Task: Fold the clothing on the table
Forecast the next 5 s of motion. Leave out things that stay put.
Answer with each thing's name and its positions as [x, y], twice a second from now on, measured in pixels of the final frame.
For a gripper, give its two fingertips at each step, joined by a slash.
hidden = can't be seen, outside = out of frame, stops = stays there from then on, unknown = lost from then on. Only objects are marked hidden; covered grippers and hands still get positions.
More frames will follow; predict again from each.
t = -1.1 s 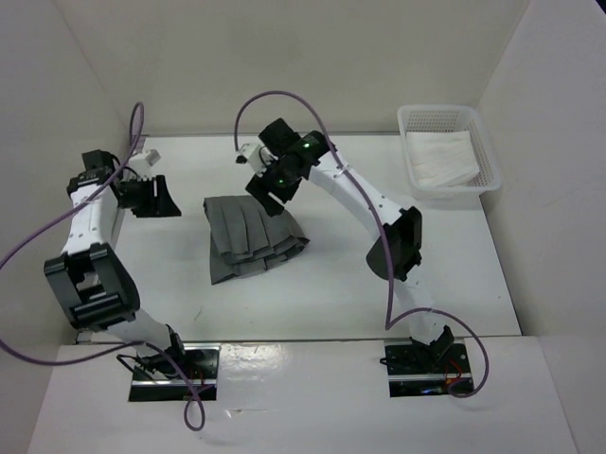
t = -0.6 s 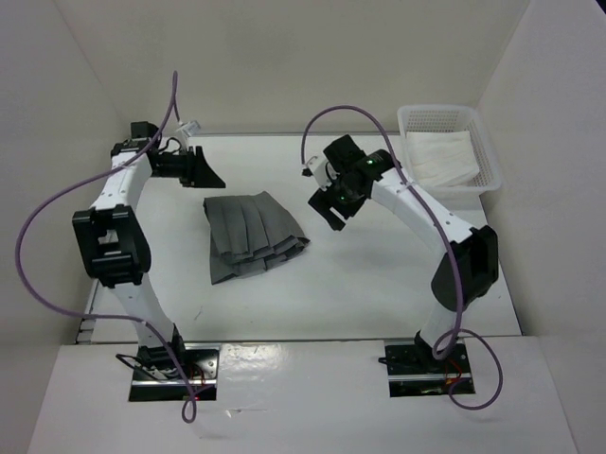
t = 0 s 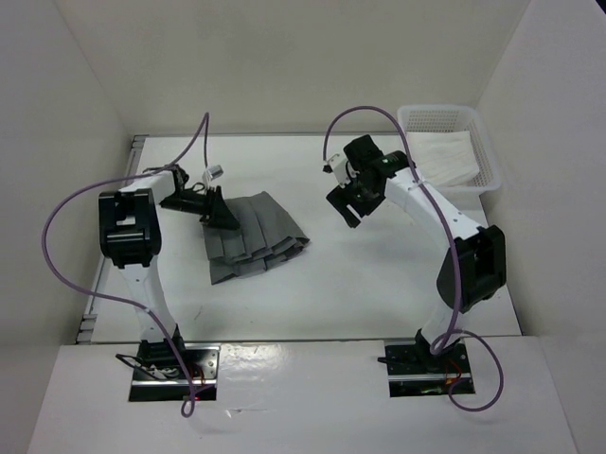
grey pleated skirt: [252, 236] [251, 245] [251, 248] [250, 248] [250, 252] [249, 257] stops
robot's left gripper: [236, 227]/[239, 225] [233, 260]/[236, 257] [236, 211]/[240, 213] [277, 226]/[279, 227] [282, 238]/[283, 238] [284, 250]/[284, 247] [293, 221]/[294, 225] [167, 172]/[195, 179] [121, 233]/[152, 226] [117, 228]/[148, 221] [120, 227]/[151, 221]
robot's right gripper: [350, 225]/[368, 208] [344, 226]/[362, 209] [344, 226]/[362, 209] [351, 227]/[369, 209] [353, 228]/[371, 210] [351, 231]/[368, 214] [349, 229]/[366, 212] [374, 214]/[403, 199] [445, 214]/[480, 220] stops

